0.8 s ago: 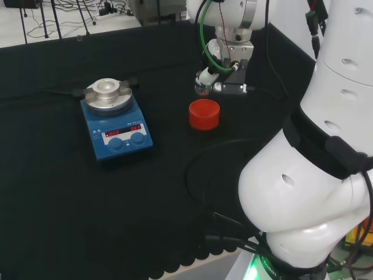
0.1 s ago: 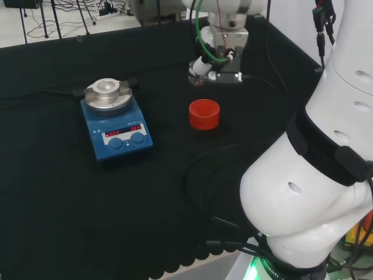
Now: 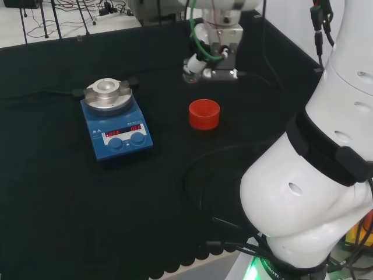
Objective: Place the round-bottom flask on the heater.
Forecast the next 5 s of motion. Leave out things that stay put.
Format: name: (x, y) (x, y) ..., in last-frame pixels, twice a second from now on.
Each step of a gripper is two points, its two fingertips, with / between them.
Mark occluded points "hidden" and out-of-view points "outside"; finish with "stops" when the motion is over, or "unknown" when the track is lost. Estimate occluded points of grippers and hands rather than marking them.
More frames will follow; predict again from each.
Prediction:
round-bottom glass flask: (191, 73) (174, 64) (160, 63) (135, 67) (112, 71) (103, 78) (105, 80) stops
robot gripper: (189, 70)/(192, 64) (172, 61)/(175, 55) (158, 60)/(161, 54) (133, 63)/(136, 58) (110, 67)/(113, 61) (100, 72)/(104, 67) (103, 74)/(107, 69) (102, 75)/(106, 70) (103, 75)/(106, 70) (106, 75)/(109, 69) (107, 75)/(110, 69)

